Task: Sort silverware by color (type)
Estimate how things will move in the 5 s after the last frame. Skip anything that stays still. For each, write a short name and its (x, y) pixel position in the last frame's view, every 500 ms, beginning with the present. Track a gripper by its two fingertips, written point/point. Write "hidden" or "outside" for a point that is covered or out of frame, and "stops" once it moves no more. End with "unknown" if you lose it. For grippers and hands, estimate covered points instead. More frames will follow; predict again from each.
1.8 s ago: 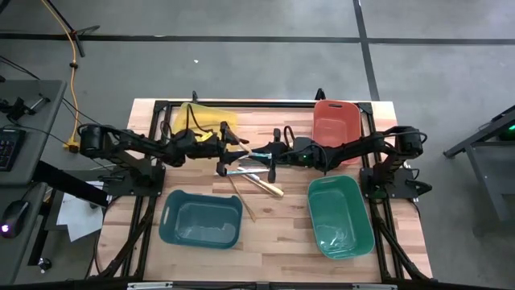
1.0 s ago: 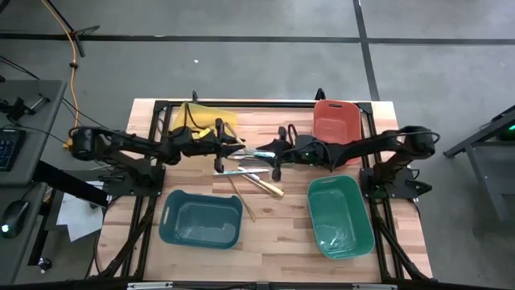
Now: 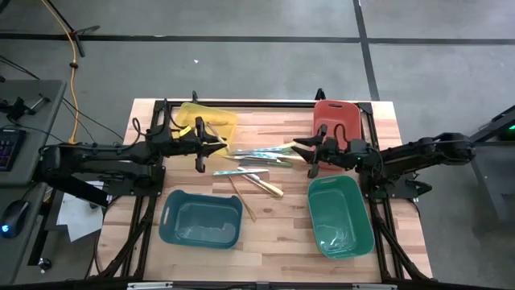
cream-handled knife: (216, 135) (214, 161) (211, 188) (210, 211) (210, 217) (209, 221) stops
robot's left gripper: (227, 141)/(227, 143) (229, 143)/(229, 145) (220, 177)/(220, 180) (200, 206)/(200, 208) (198, 208)/(197, 210) (195, 208)/(194, 210) (196, 207)/(193, 212) (199, 203)/(194, 212) (217, 174)/(215, 184) (231, 156)/(230, 167) (228, 149)/(228, 159)

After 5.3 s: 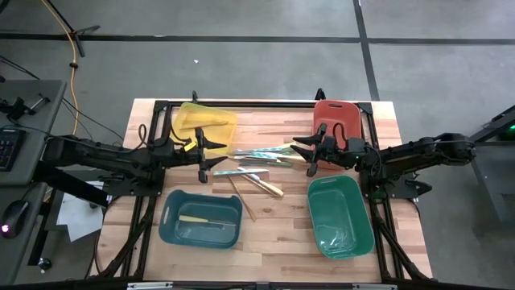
cream-handled knife: (261, 181) (261, 181) (261, 181) (261, 181) (261, 181) (261, 181) (261, 182) (259, 184) (261, 183) (265, 173) (269, 158)
knife with blue patterned handle: (241, 172) (241, 172) (241, 172) (241, 172) (241, 172) (240, 172) (239, 172) (234, 180) (231, 184) stops
robot's right gripper: (291, 145)/(292, 139) (291, 145)/(292, 139) (281, 160)/(282, 154) (273, 186)/(274, 180) (275, 190)/(275, 185) (275, 192)/(276, 187) (276, 193)/(278, 187) (277, 191)/(278, 188) (280, 189)/(280, 186) (286, 178)/(287, 175) (296, 166)/(297, 163)

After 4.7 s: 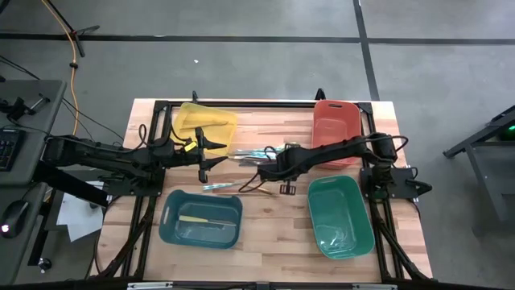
cream-handled knife: (266, 168) (271, 152) (263, 141) (259, 140) (251, 143) (243, 145) (235, 148) (234, 149) (235, 151) (232, 151) (221, 149)
robot's left gripper: (228, 147)/(229, 156) (227, 147)/(228, 157) (227, 147)/(228, 157) (227, 147)/(228, 157) (226, 145)/(227, 155) (228, 146)/(228, 156) (238, 152)/(238, 162) (246, 153)/(246, 163) (246, 156)/(246, 159) (246, 157)/(246, 159) (231, 150)/(231, 152)
robot's right gripper: (289, 170)/(289, 167) (294, 165)/(295, 162) (271, 155)/(272, 152) (268, 154)/(268, 151) (268, 154)/(268, 151) (262, 157)/(262, 154) (246, 161)/(246, 158) (246, 163)/(246, 160) (246, 164)/(246, 161) (246, 166)/(247, 157) (259, 158)/(263, 145)

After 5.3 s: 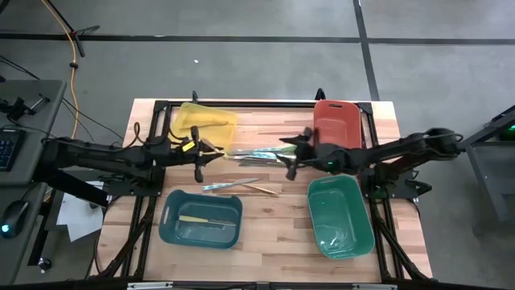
cream-handled knife: (211, 147) (209, 145) (207, 150) (204, 182) (209, 221) (209, 221) (209, 220) stops
robot's left gripper: (224, 150)/(224, 152) (223, 150)/(223, 152) (223, 154)/(223, 156) (211, 192)/(211, 194) (196, 209)/(195, 211) (197, 208)/(196, 210) (198, 206)/(195, 212) (197, 199)/(192, 209) (222, 167)/(220, 179) (227, 157)/(227, 168) (226, 147)/(227, 158)
robot's right gripper: (274, 152)/(280, 140) (281, 165)/(283, 151) stops

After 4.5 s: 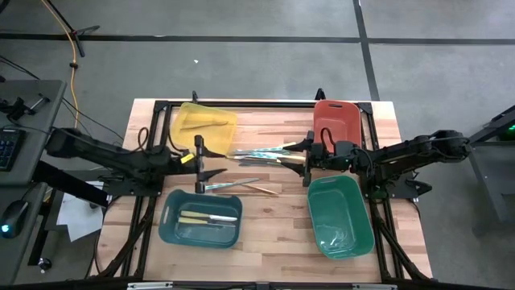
cream-handled knife: (280, 156) (280, 156) (280, 156) (280, 156) (280, 156) (280, 156) (282, 158) (283, 159) (283, 157) (277, 158) (269, 160)
robot's left gripper: (227, 157)/(227, 168) (226, 147)/(227, 158) stops
robot's right gripper: (281, 162)/(283, 149) (281, 162)/(283, 148) (281, 161)/(283, 148) (279, 150)/(283, 140) (285, 163)/(285, 154) (287, 159)/(288, 151) (291, 162)/(292, 153) (291, 160)/(291, 158) (289, 157)/(289, 156) (283, 162)/(283, 161) (271, 170)/(271, 168)

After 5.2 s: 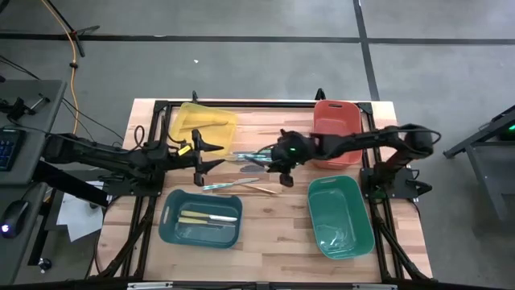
cream-handled knife: (265, 159) (263, 157) (261, 156) (254, 157) (249, 157) (249, 157) (238, 153) (219, 147) (204, 143) stops
robot's left gripper: (224, 149)/(225, 160) (224, 149)/(225, 160) (224, 150)/(225, 161) (241, 159)/(241, 169) (253, 162)/(253, 172) (252, 163)/(253, 166) (248, 158)/(248, 161) (219, 147)/(220, 150) stops
robot's right gripper: (266, 170)/(266, 169) (260, 160)/(260, 158) (260, 160)/(260, 159) (250, 162)/(249, 160) (246, 163)/(246, 161) (246, 163)/(246, 161) (248, 162)/(248, 156) (268, 153)/(269, 147) (278, 151)/(279, 145) stops

